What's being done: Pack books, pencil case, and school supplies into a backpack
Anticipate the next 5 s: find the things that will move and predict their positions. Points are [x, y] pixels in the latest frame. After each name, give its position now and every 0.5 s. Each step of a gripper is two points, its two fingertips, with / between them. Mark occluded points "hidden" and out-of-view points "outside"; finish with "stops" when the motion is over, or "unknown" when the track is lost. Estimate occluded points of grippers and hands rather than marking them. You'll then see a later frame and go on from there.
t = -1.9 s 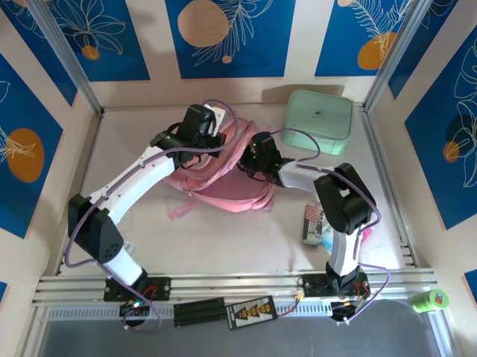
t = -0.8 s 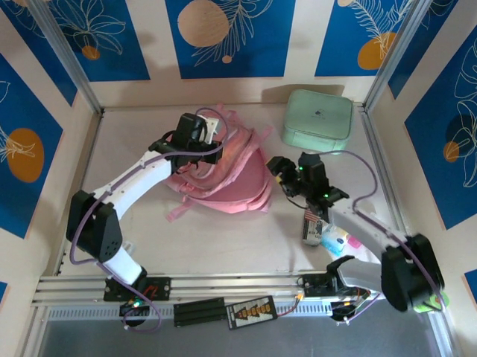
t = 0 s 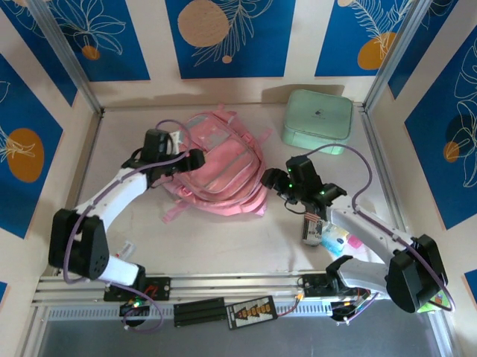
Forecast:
pink backpack: [212, 164] [212, 164] [212, 164] [212, 163] [213, 158] [218, 157] [222, 156] stops
robot's left gripper: [184, 161]/[201, 155] [153, 190]/[163, 178] [164, 185]/[168, 178] [167, 179]/[167, 179] [181, 181]/[181, 181] [187, 184]/[187, 184] [191, 181]/[191, 181] stops
robot's right gripper: [270, 173]/[284, 184] [260, 182]/[274, 191] [257, 186]/[268, 194] [258, 191]/[265, 197] [271, 172]/[277, 177] [269, 171]/[284, 175] [208, 195]/[218, 194] [210, 195]/[217, 194] [210, 189]/[217, 188] [214, 188]/[218, 187] [228, 192]/[229, 192]

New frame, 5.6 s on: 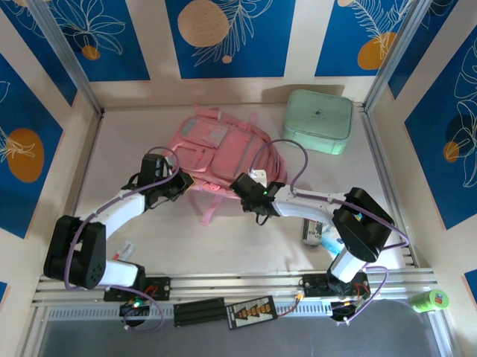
pink backpack: [224, 155] [224, 155] [223, 155] [221, 156] [218, 157] [214, 158] [213, 158] [213, 158] [213, 158] [214, 158] [220, 160]
robot's left gripper: [192, 179]/[192, 179] [192, 179]/[192, 178] [189, 180]/[189, 180] [178, 171]/[184, 165] [163, 187]/[174, 175] [185, 192]/[191, 178] [192, 191]/[194, 187] [194, 190]/[194, 190] stops
robot's right gripper: [256, 193]/[261, 193] [256, 191]/[259, 191] [274, 188]/[274, 188] [243, 198]/[243, 198] [209, 194]/[210, 194] [207, 198]/[207, 198] [208, 201]/[208, 201] [228, 198]/[229, 198] [224, 198]/[230, 197] [237, 195]/[238, 195] [252, 194]/[252, 194]

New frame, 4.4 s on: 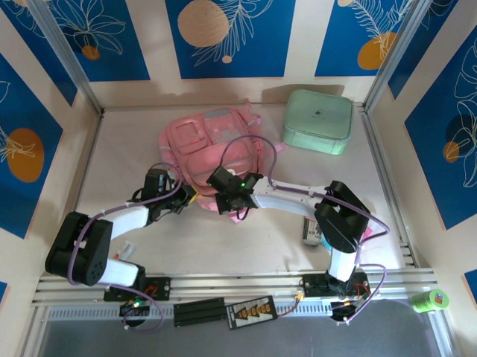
pink backpack: [213, 158] [219, 159] [224, 161] stops
robot's left gripper: [195, 190]/[195, 190] [196, 189]/[196, 189] [174, 175]/[181, 169] [157, 183]/[170, 174] [165, 191]/[176, 185] [170, 188]/[173, 186] [174, 189]/[174, 189] [172, 187]/[172, 187] [171, 187]/[171, 187] [172, 189]/[172, 189] [167, 187]/[178, 184]
robot's right gripper: [231, 196]/[232, 196] [254, 192]/[255, 192] [222, 203]/[222, 203] [197, 197]/[197, 197] [193, 198]/[194, 198] [195, 200]/[196, 200] [223, 200]/[224, 200] [238, 195]/[239, 195] [260, 185]/[260, 185] [272, 178]/[272, 178] [275, 176]/[290, 177]

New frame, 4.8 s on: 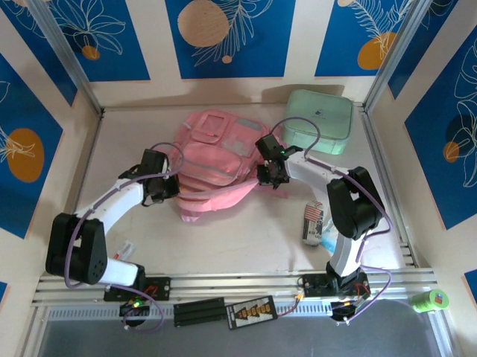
pink backpack: [224, 160] [222, 161] [222, 161] [221, 163] [219, 166] [218, 169] [215, 172] stops
robot's left gripper: [173, 188]/[173, 188] [168, 175]/[185, 173] [199, 164]/[217, 179] [212, 169]/[221, 187] [218, 171]/[221, 178] [216, 169]/[216, 169] [208, 179]/[208, 179] [209, 179]/[209, 179] [210, 181]/[210, 181] stops
robot's right gripper: [272, 175]/[275, 175] [281, 168]/[299, 172] [278, 170]/[299, 179] [280, 169]/[300, 180] [279, 169]/[298, 180] [273, 169]/[291, 178] [252, 156]/[268, 162] [245, 157]/[259, 163] [248, 168]/[256, 171] [255, 171]/[257, 171] [262, 168]/[262, 168]

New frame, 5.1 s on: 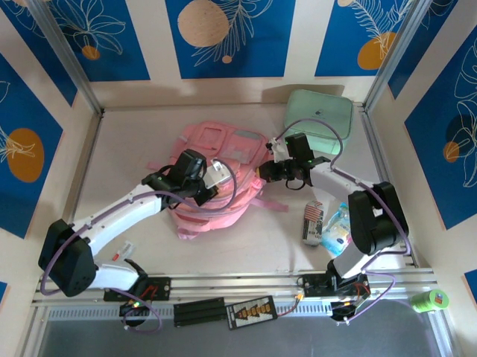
pink backpack: [218, 174] [222, 171] stops
robot's left gripper: [214, 182]/[214, 182] [218, 178]/[218, 178] [221, 176]/[221, 176] [226, 174]/[226, 174] [226, 172]/[226, 172] [226, 173]/[226, 173] stops
robot's right gripper: [264, 169]/[264, 169] [257, 177]/[257, 177] [245, 191]/[245, 191] [243, 192]/[245, 192] [259, 172]/[268, 179] [247, 166]/[253, 173] [242, 163]/[249, 172] [249, 164]/[255, 173] [250, 168]/[257, 178] [245, 164]/[250, 174] [237, 160]/[244, 173]

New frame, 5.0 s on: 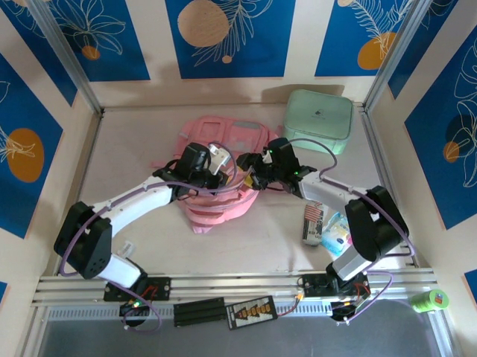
robot's left gripper: [226, 175]/[227, 175] [217, 175]/[226, 179] [222, 194]/[234, 194] [224, 189]/[235, 186] [225, 188]/[229, 187] [225, 187]/[226, 187] [198, 193]/[198, 193] [209, 193]/[209, 193] [230, 194]/[230, 194] [236, 193]/[236, 193] [229, 192]/[229, 192]
robot's right gripper: [238, 161]/[245, 173] [236, 167]/[239, 173] [234, 167]/[235, 170] [232, 167]/[234, 169] [232, 166]/[233, 169] [232, 166]/[233, 169] [242, 165]/[243, 167] [246, 165]/[247, 167] [253, 160]/[259, 168] [246, 169]/[253, 180] [253, 168]/[254, 170]

